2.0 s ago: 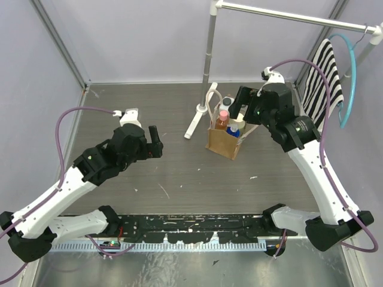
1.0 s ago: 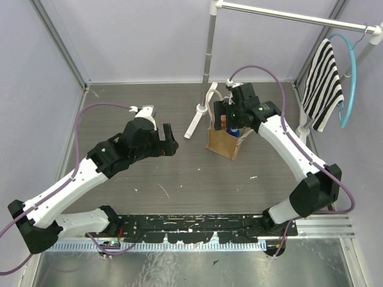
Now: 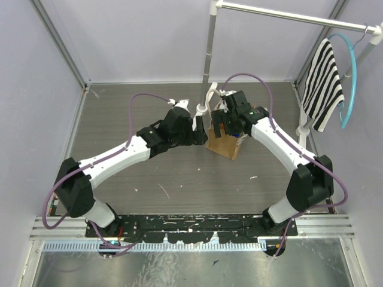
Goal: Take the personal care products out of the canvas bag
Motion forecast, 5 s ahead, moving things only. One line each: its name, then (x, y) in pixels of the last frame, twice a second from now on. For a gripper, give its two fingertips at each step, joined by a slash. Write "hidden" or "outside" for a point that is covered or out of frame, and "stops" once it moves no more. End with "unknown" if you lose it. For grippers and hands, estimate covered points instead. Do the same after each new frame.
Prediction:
brown canvas bag: (227, 133) (226, 133) (215, 145) (215, 145) (212, 146) (198, 155) (187, 161) stops
clear bottle with dark cap: hidden (239, 114) (227, 124) hidden (225, 125) (209, 134) (200, 140) hidden hidden hidden hidden
white bottle with dark cap: hidden (224, 111) (214, 120) (212, 120) (211, 121) (193, 133) (183, 137) (181, 136) (178, 136) (177, 137) (181, 140)
pale green bottle with cream cap: hidden (235, 126) hidden (224, 138) (221, 139) (204, 148) (194, 154) (194, 154) (193, 154) (192, 155) (191, 158)
peach bottle with pink cap: hidden hidden hidden (206, 134) (204, 132) (183, 143) (176, 151) (174, 149) (176, 152) (176, 154) (174, 156)
orange pump bottle with blue top: (233, 134) (217, 143) (207, 152) (209, 151) (208, 150) (193, 157) (181, 166) (183, 164) (189, 166) (189, 166) (184, 170)
robot's left gripper: (188, 138)/(206, 137) (170, 127)/(187, 124) (151, 121)/(168, 116) (181, 130)/(196, 129) (201, 139)/(201, 139) (174, 152)/(174, 152) (161, 152)/(175, 152) (159, 150)/(173, 149) (160, 155)/(174, 154) stops
robot's right gripper: (217, 134)/(237, 130) (192, 142)/(209, 133) (180, 160)/(196, 148) (206, 126)/(229, 118) (236, 125)/(261, 123) (227, 133)/(250, 130) (193, 132)/(213, 122) (195, 139)/(210, 131) (194, 139)/(204, 131) (185, 141)/(196, 130) (187, 140)/(195, 132)

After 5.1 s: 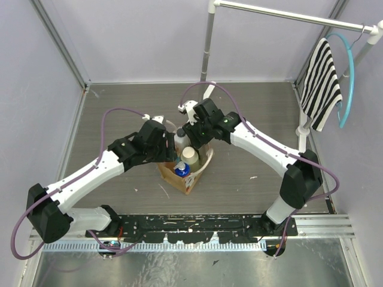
clear bottle with dark cap: hidden hidden (206, 153) (206, 154) (207, 153) (208, 152) (208, 152) (208, 152) (208, 151) (210, 148) (220, 133)
white bottle with dark cap: (182, 141) (185, 142) (186, 143) (187, 145) (187, 145) (188, 145) (188, 145) (188, 145) (188, 145) stops
robot's right gripper: (192, 143)/(201, 136) (198, 143)/(207, 136) (198, 149)/(208, 143) (182, 148)/(196, 136) (187, 143)/(202, 131) (192, 146)/(205, 137) (192, 149)/(204, 140) (194, 150)/(206, 142) (193, 150)/(203, 143) (199, 141)/(210, 136) (208, 121)/(221, 116)

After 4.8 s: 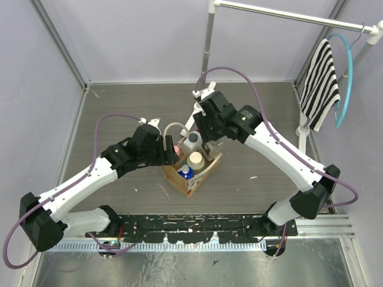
clear bottle with dark cap: (211, 143) (239, 110) (239, 137) (235, 147) (233, 146) stops
white bottle with dark cap: (191, 145) (192, 145) (192, 145) hidden hidden hidden (183, 138) (163, 107) (149, 138) (154, 149) (156, 151)
robot's left gripper: (163, 159)/(178, 159) (163, 160)/(178, 160) (163, 158)/(178, 158) (176, 136)/(191, 140) (184, 142)/(196, 148) (189, 143)/(201, 150) (182, 134)/(191, 138) (151, 97)/(163, 99) (143, 125)/(154, 127) (149, 141)/(159, 141) (148, 141)/(163, 141)
robot's right gripper: (203, 136)/(215, 130) (228, 97)/(243, 95) (233, 125)/(246, 123) (227, 137)/(241, 135) (227, 129)/(243, 127) (214, 138)/(229, 134) (209, 142)/(223, 137) (193, 157)/(205, 149) (189, 148)/(202, 137) (182, 148)/(195, 136) (185, 158)/(196, 147)

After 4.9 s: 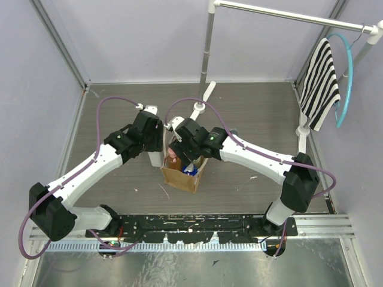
pale green bottle with cream cap: (193, 159) (195, 156) (198, 147) (200, 150) (202, 148) (204, 141) (207, 126) (221, 120) (228, 125) (228, 131) (228, 131)
peach bottle with pink cap: (174, 160) (175, 160) (175, 160) (175, 160) (175, 160) (176, 160) (177, 159) (178, 157) (179, 151) (175, 140) (158, 133)
robot's left gripper: (149, 143)/(161, 143) (145, 133)/(162, 133) (166, 130)/(177, 132) (180, 142)/(191, 146) (175, 146)/(185, 150) (170, 151)/(181, 156) (174, 147)/(186, 152) (180, 146)/(185, 148) (178, 144)/(184, 147) (176, 120)/(182, 123) (160, 110)/(167, 113)
robot's right gripper: (184, 158)/(196, 147) (187, 155)/(196, 147) (193, 139)/(202, 133) (194, 143)/(204, 136) (198, 139)/(207, 134) (200, 135)/(210, 130) (202, 113)/(213, 108) (217, 97)/(229, 93) (224, 114)/(235, 111) (223, 119)/(234, 116) (222, 120)/(232, 117)

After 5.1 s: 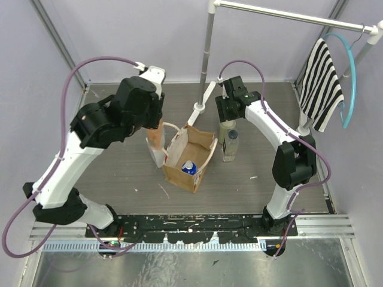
peach bottle with pink cap: (155, 132) (134, 164) (141, 173) (145, 174) (148, 173) stops
robot's left gripper: (152, 110)/(160, 113) (130, 138)/(137, 139) (134, 155)/(141, 155) (137, 158)/(143, 158) (144, 156)/(153, 155) (140, 158)/(152, 157) (138, 158)/(150, 157) (136, 157)/(149, 156) (135, 157)/(148, 156) (135, 157)/(148, 157) (132, 159)/(146, 158)
robot's right gripper: (222, 120)/(232, 117) (221, 119)/(232, 116) (218, 119)/(233, 116) (212, 119)/(230, 114) (189, 135)/(206, 125) (180, 165)/(195, 155) (178, 167)/(193, 159) (175, 165)/(192, 157) (175, 163)/(192, 156) (180, 172)/(196, 164) (182, 173)/(193, 166)

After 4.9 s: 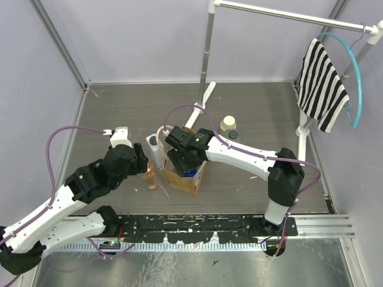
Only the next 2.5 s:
orange pump bottle with blue top: (190, 172) (182, 139) (210, 126) (210, 130) stops
robot's left gripper: (133, 159)/(147, 158) (127, 156)/(141, 155) (126, 157)/(140, 156) (127, 158)/(142, 157) (127, 158)/(142, 157) (123, 137)/(144, 136)
robot's right gripper: (182, 174)/(193, 167) (173, 139)/(187, 132) (205, 116)/(219, 113) (202, 127)/(215, 123) (198, 127)/(217, 121) (221, 87)/(244, 87)

